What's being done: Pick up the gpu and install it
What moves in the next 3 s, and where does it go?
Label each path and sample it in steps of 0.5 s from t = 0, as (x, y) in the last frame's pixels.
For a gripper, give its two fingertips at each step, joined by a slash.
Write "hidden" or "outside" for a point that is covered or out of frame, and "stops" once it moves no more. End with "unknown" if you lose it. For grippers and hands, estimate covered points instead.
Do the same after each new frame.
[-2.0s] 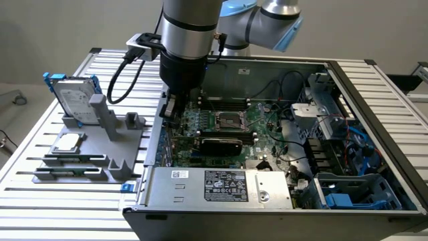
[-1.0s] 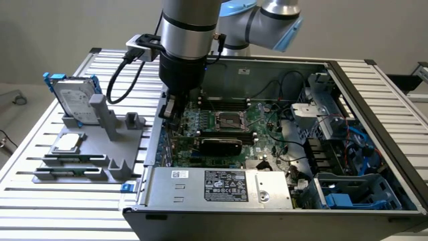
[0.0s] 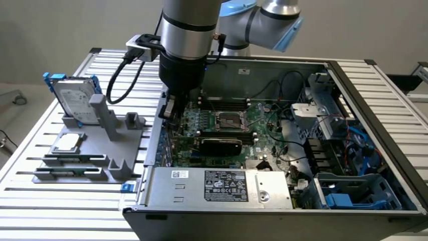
gripper: (173, 128)/(173, 128) (175, 127)/(175, 127) (180, 126)/(180, 126) (186, 126)/(186, 126) (194, 126)/(194, 126) (200, 126)/(200, 126) (200, 126)/(200, 126)

